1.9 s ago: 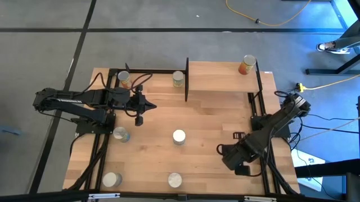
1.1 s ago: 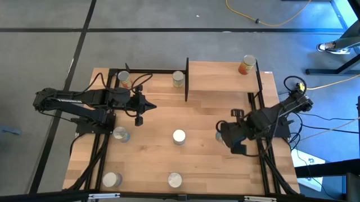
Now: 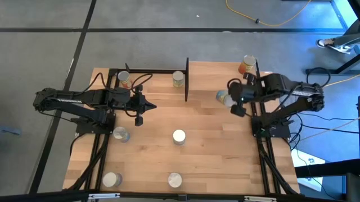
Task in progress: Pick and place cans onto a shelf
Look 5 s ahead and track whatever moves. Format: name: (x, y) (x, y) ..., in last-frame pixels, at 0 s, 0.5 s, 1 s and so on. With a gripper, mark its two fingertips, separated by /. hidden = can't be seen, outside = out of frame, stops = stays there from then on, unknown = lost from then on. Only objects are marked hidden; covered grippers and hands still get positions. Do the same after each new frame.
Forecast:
can with blue and red label: (226, 98) (231, 83) (234, 79) (233, 76) (234, 74) (234, 73) (234, 72) (234, 72) hidden hidden hidden
robot's right gripper: (233, 94)/(233, 94) (237, 79)/(237, 79) (236, 75)/(236, 75) (235, 74)/(235, 74) (236, 74)/(236, 74) (235, 74)/(235, 74) (236, 74)/(237, 73) stops

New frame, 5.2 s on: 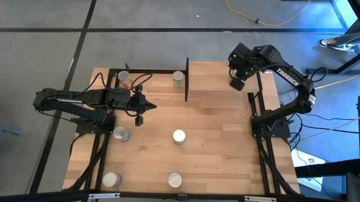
robot's left gripper: (157, 107)/(157, 107) (157, 107)/(157, 107) (157, 107)/(157, 107) (157, 107)/(157, 107) (157, 107)/(157, 107) (157, 107)/(157, 107) (157, 107)/(157, 107) (157, 107)/(157, 108) (159, 97)/(160, 99) (158, 96)/(158, 98) (166, 121)/(165, 123)
robot's right gripper: (239, 77)/(239, 77) (242, 86)/(242, 86) (237, 81)/(237, 81) (235, 75)/(235, 75) (233, 72)/(233, 72) (232, 72)/(232, 72) (218, 90)/(218, 90) (215, 110)/(215, 110) (219, 115)/(219, 115) (224, 107)/(224, 107) (225, 107)/(225, 107)

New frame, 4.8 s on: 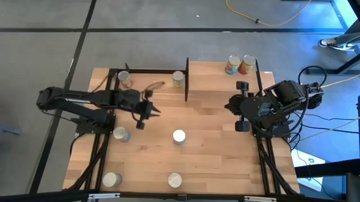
can with blue and yellow label: (179, 137) (179, 137) (179, 137) (179, 137) (180, 137) (180, 136) (182, 130) (189, 121) (197, 95) (200, 70) (200, 78)
robot's left gripper: (161, 114)/(161, 117) (172, 133)/(171, 135) (175, 138)/(174, 140) (176, 138)/(174, 140) (175, 138)/(174, 139) (177, 138)/(176, 140) (177, 138)/(177, 138) (184, 133)/(184, 133) (196, 99)/(196, 99) (198, 74)/(198, 74) (201, 80)/(201, 80)

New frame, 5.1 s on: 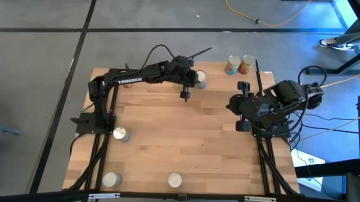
robot's left gripper: (200, 82)/(200, 82) (199, 80)/(199, 80) (199, 81)/(199, 81) (199, 77)/(199, 78) (200, 76)/(200, 77) (192, 84)/(192, 84) (171, 98)/(171, 99) (156, 104)/(156, 104) (151, 103)/(151, 103) stops
robot's right gripper: (227, 107)/(227, 107) (227, 108)/(227, 107) (227, 108)/(227, 107) (227, 108)/(227, 107) (227, 108)/(227, 107) (223, 103)/(223, 103) (193, 95)/(193, 95) (188, 86)/(188, 86) (193, 76)/(194, 75) (201, 68)/(201, 68) (195, 70)/(195, 70)

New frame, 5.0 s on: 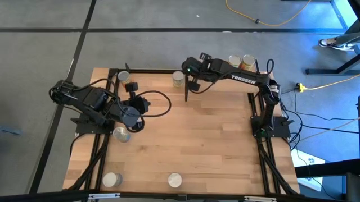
robot's left gripper: (151, 103)/(151, 103) (151, 103)/(151, 103) (151, 103)/(151, 103) (151, 103)/(151, 103) (151, 103)/(151, 103) (151, 103)/(151, 103) (141, 118)/(141, 118) (134, 124)/(134, 125) (123, 133)/(125, 135) (125, 135)/(127, 136) (126, 133)/(128, 135)
robot's right gripper: (195, 70)/(195, 70) (201, 66)/(201, 66) (207, 63)/(207, 63) (201, 60)/(202, 59) (207, 59)/(207, 59) (200, 62)/(200, 62) (193, 88)/(193, 88) (198, 104)/(198, 104) (200, 106)/(200, 106) (201, 115)/(201, 115) (201, 116)/(201, 116)

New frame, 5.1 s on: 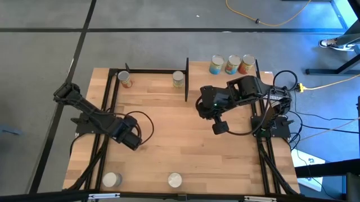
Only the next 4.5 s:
robot's left gripper: (126, 134)/(128, 135) (123, 134)/(126, 135) (121, 135)/(123, 136) (123, 136)/(123, 136) (135, 128)/(135, 128) (158, 112)/(158, 112) (182, 120)/(182, 120) (185, 126)/(185, 126) stops
robot's right gripper: (201, 116)/(201, 116) (201, 116)/(201, 116) (201, 117)/(201, 116) (201, 117)/(201, 116) (202, 117)/(202, 116) (207, 113)/(207, 113) (214, 110)/(214, 109) stops

